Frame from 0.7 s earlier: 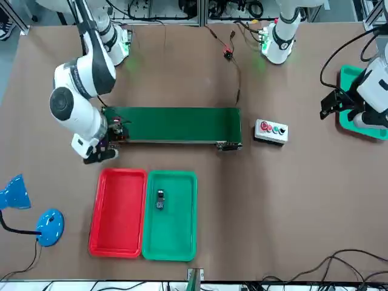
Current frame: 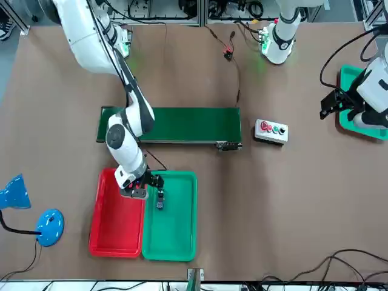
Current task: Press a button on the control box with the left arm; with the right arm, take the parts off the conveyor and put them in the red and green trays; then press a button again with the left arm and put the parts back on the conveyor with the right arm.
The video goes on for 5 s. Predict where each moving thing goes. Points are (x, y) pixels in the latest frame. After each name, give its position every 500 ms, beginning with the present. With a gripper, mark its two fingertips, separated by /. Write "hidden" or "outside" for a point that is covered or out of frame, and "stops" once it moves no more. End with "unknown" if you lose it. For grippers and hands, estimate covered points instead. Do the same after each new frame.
green-capped push button part: (160, 199) (160, 199) (160, 199) (160, 199) (160, 199) (160, 199) (161, 198) (164, 195) (168, 189) (177, 165) (192, 134)
left gripper: (149, 187)/(161, 189) (152, 194)/(164, 196) (153, 196)/(166, 198) (154, 197)/(166, 199) (155, 197)/(167, 200) (156, 198)/(166, 201) (157, 197)/(167, 200) (159, 193)/(169, 197) (163, 187)/(173, 191) (173, 164)/(183, 168) (188, 133)/(198, 136)

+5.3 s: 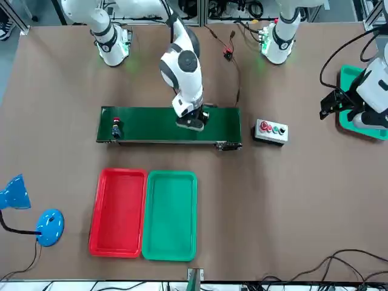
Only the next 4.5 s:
left gripper: (193, 118)/(203, 121) (191, 120)/(202, 122) (189, 121)/(201, 124) (186, 126)/(198, 130) (177, 147)/(189, 151) (137, 171)/(152, 174) (40, 153)/(64, 164) (30, 122)/(57, 127) (23, 113)/(49, 116) (19, 112)/(45, 115)

